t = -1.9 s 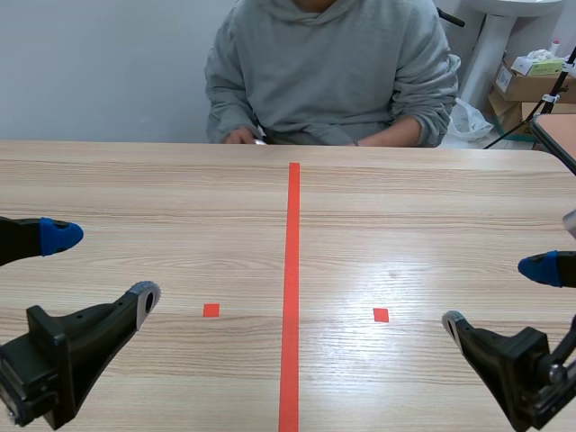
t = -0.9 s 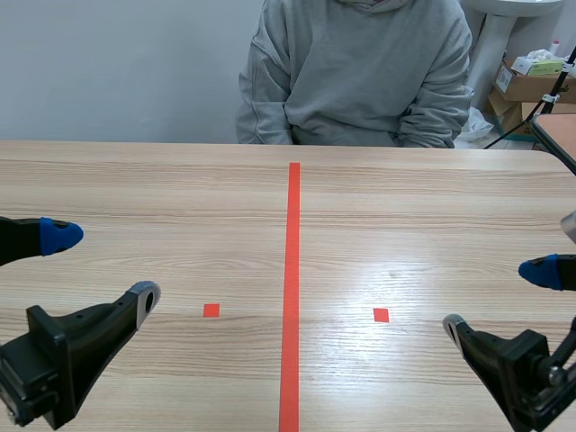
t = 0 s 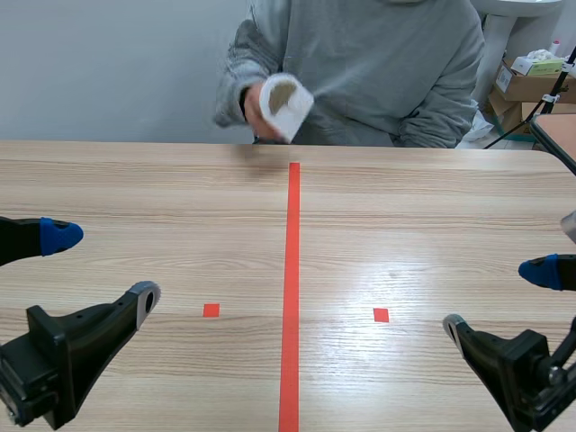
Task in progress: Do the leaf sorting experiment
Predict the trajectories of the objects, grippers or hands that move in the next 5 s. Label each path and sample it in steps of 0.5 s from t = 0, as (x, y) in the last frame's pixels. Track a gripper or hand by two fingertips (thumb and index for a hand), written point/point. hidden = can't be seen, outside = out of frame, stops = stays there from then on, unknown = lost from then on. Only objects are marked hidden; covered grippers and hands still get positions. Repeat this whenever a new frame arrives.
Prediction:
white card with ginkgo leaf: (286, 107) (284, 248) (290, 278) stops
hand on the left: (286, 117)/(275, 133) (301, 252)/(261, 261) (309, 283)/(265, 290) outside outside outside outside outside outside outside outside
hand on the right: outside outside outside outside (268, 125)/(259, 139) (227, 115)/(221, 134) (258, 107)/(255, 124) (312, 118)/(297, 129) outside (370, 140)/(352, 140) (277, 141)/(265, 149)
robot's left gripper: (85, 237)/(153, 283) (85, 237)/(153, 283) (85, 237)/(153, 283) (85, 237)/(153, 283) (85, 237)/(153, 283) (86, 240)/(153, 286) (86, 240)/(153, 286) (86, 239)/(153, 286) (86, 225)/(154, 270) stops
robot's right gripper: (452, 322)/(520, 273) (452, 322)/(520, 273) (452, 322)/(520, 273) (453, 325)/(521, 276) (453, 325)/(521, 276) (453, 324)/(521, 276) (453, 324)/(521, 276) (465, 317)/(523, 275) (409, 274)/(455, 233) (342, 266)/(382, 225) (266, 285)/(307, 245)

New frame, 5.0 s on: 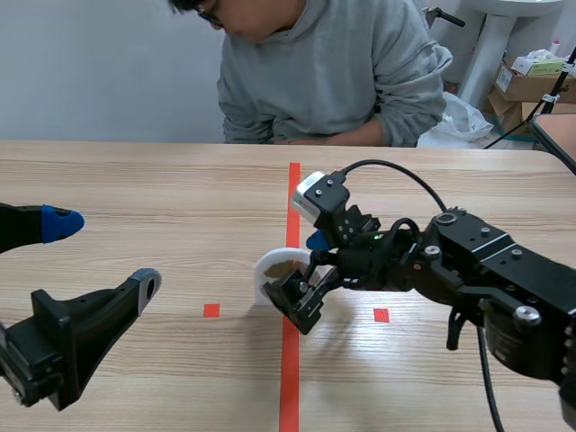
white card with ginkgo leaf: (290, 278) (290, 278) (289, 281) (290, 283) (374, 244) (484, 237) (563, 260) (567, 285) (566, 292) stops
robot's right gripper: (266, 285)/(307, 245) (254, 292)/(288, 258) (270, 277)/(275, 272) (272, 274)/(276, 270) (333, 220)/(337, 218) (475, 207)/(481, 207) (549, 244)/(556, 245) (558, 268)/(565, 269) (545, 267)/(574, 271) (512, 269)/outside (538, 275)/outside

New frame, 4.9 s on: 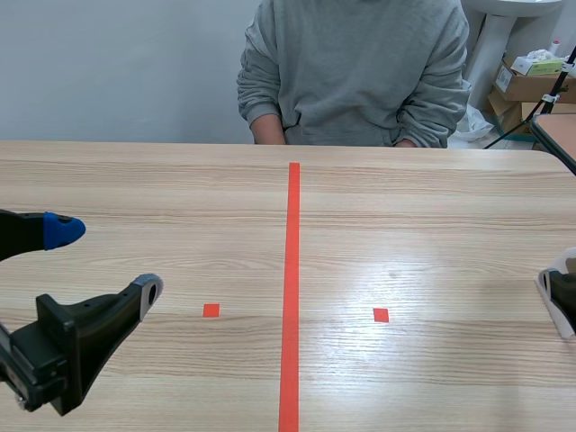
lacy leaf card with blue brick: hidden hidden (316, 73) (308, 132) (300, 191) (293, 238) stops
hand on the left: outside outside (301, 68)/(310, 74) (290, 126)/(301, 135) (280, 183)/(292, 195) (272, 229)/(285, 244) (260, 235)/(256, 245) (163, 142)/(155, 137) outside outside outside
robot's left gripper: (88, 232)/(156, 276) (89, 232)/(157, 277) (90, 233)/(157, 279) (90, 233)/(157, 280) (90, 233)/(157, 280) (90, 233)/(157, 280) (90, 233)/(157, 280) (90, 233)/(157, 280) (90, 233)/(157, 280) (100, 222)/(159, 270) (176, 227)/(217, 275)
robot's right gripper: (544, 272)/outside (515, 227)/outside (443, 280)/(493, 237) (413, 303)/(460, 256) stops

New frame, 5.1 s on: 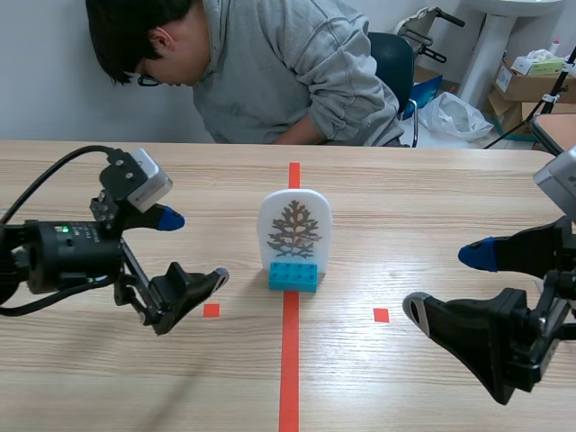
lacy leaf card with blue brick: (294, 239) (294, 239) (294, 239) (294, 239) (295, 239) (295, 240) (273, 233) (156, 193) (50, 201) (22, 211) (23, 219)
robot's left gripper: (187, 227)/(226, 271) (257, 212)/(297, 247) (282, 214)/(323, 248) (284, 217)/(323, 252) (291, 230)/(307, 248) (298, 239)/(299, 241) (297, 238)/(297, 239) (182, 188)/(183, 189) (45, 200)/(46, 200) (24, 207)/(25, 207) (23, 215)/(27, 215)

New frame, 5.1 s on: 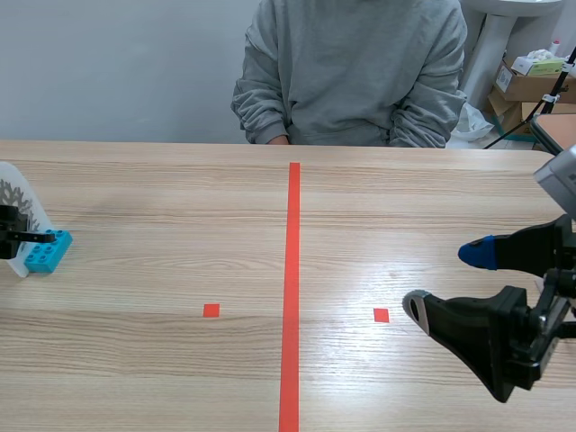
red-green leaf sprig card on bricks: hidden hidden hidden hidden hidden (251, 80) (268, 105) (296, 185) stops
hand on the left: outside outside outside outside outside (288, 61)/(286, 88) (300, 135)/(284, 152) (308, 238)/(283, 239) (311, 240)/(280, 239) (347, 131)/(342, 121) outside
robot's left gripper: (22, 219)/(27, 219) outside/(60, 220) outside/(56, 182) (20, 148)/(94, 181) (55, 226)/(124, 259) (66, 250)/(137, 291) (64, 250)/(136, 294) stops
robot's right gripper: (413, 301)/(460, 254) (413, 301)/(460, 254) (413, 301)/(460, 254) (413, 291)/(460, 245) stops

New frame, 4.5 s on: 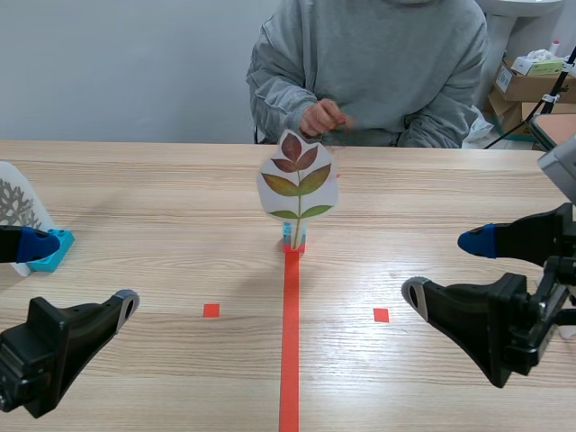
red-green leaf sprig card on bricks: (298, 187) (298, 187) (298, 187) (298, 187) (298, 187) (298, 187) (298, 187) (298, 187) (299, 190) (281, 179) (238, 151)
hand on the left: (347, 131)/(342, 121) outside outside outside (150, 12)/(145, 24) (409, 0)/(421, 0) outside outside outside outside outside
hand on the right: outside outside outside (260, 0)/(253, 2) (274, 0)/(266, 4) outside outside outside (256, 127)/(248, 136) (236, 134)/(227, 144) outside
robot's left gripper: (63, 246)/(134, 292) (63, 246)/(134, 292) (63, 246)/(134, 292) (62, 241)/(134, 286) (113, 225)/(170, 267) (174, 209)/(221, 245) (239, 203)/(283, 239) (278, 203)/(316, 233) (298, 217)/(298, 217) (297, 216)/(297, 216) (245, 181)/(245, 181)

